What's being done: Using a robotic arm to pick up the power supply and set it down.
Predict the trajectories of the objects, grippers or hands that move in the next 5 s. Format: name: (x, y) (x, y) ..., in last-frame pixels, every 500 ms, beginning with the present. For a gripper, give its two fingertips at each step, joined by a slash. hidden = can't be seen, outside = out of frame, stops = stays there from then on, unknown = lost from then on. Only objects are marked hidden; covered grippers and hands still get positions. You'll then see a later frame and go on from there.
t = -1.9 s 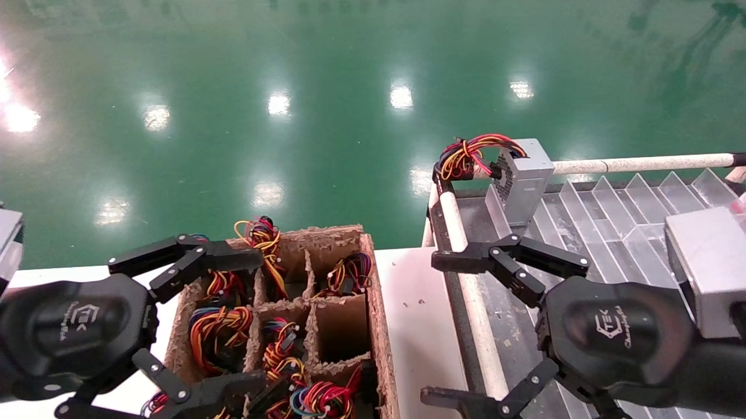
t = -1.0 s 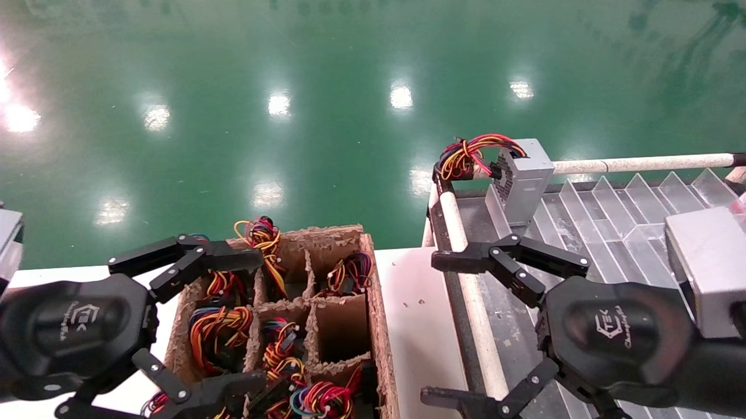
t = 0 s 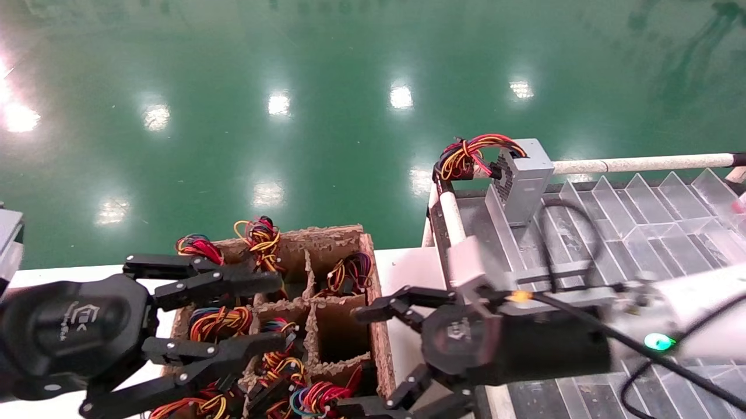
gray power supply with colored cables: (336, 410) (336, 410) (336, 410) (337, 406) (338, 402) (362, 325) (426, 183) (562, 179) (601, 191) (569, 212) (531, 192)
robot's left gripper: (279, 347)/(277, 281) (284, 324)/(284, 300) (285, 315)/(285, 309) stops
robot's right gripper: (354, 403)/(362, 328) outside/(342, 364) outside/(342, 390) outside/(346, 405) (335, 382)/(336, 377) (369, 252)/(370, 248) (468, 73)/(470, 69) (603, 64)/(605, 61) (648, 110)/(651, 108) (609, 118)/(611, 115) (566, 97)/(568, 95)

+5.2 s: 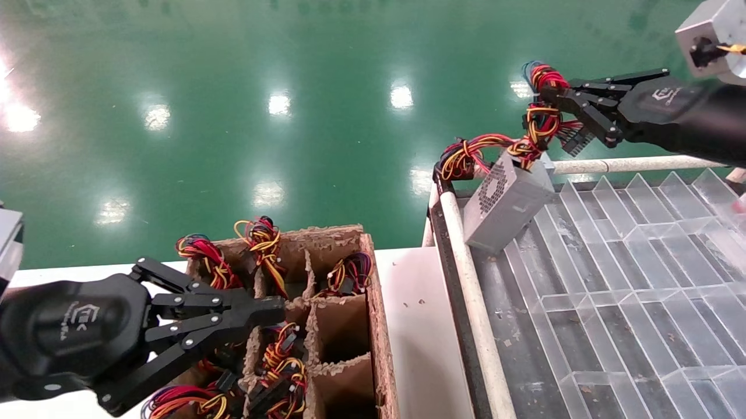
gray power supply with colored cables: (515, 184) (515, 180) (500, 182) (482, 180) (482, 177) (488, 185) stops
robot's right gripper: (564, 90)/(565, 88) (545, 87)/(547, 86) (511, 97)/(512, 94) (483, 92)/(484, 90) (486, 83)/(488, 81) (486, 100)/(488, 98) (506, 106)/(508, 105) (497, 116)/(499, 114) (488, 110)/(494, 101) (472, 79)/(492, 50) (446, 104)/(473, 58)

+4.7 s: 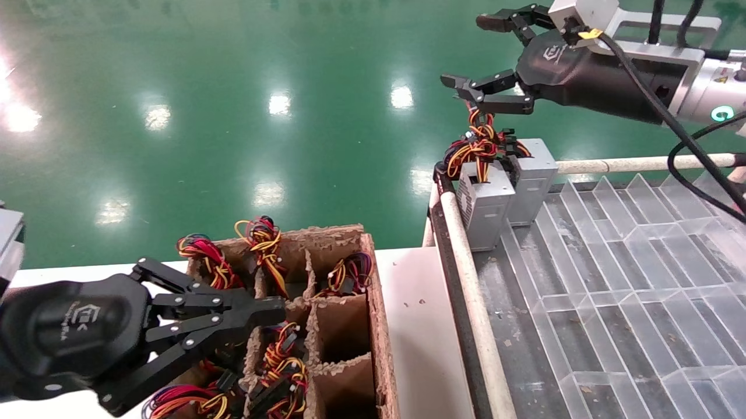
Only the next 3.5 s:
robot's left gripper: (285, 315)/(285, 309) (285, 315)/(285, 309) (285, 317)/(284, 307) (282, 335)/(281, 291) (273, 363)/(271, 270) (263, 378)/(263, 261) stops
robot's right gripper: (461, 80)/(485, 42) (439, 124)/(467, 75) (432, 178)/(456, 121) (435, 258)/(451, 185) (444, 373)/(449, 271) (446, 394)/(450, 286) (445, 384)/(450, 279) (445, 382)/(450, 277)

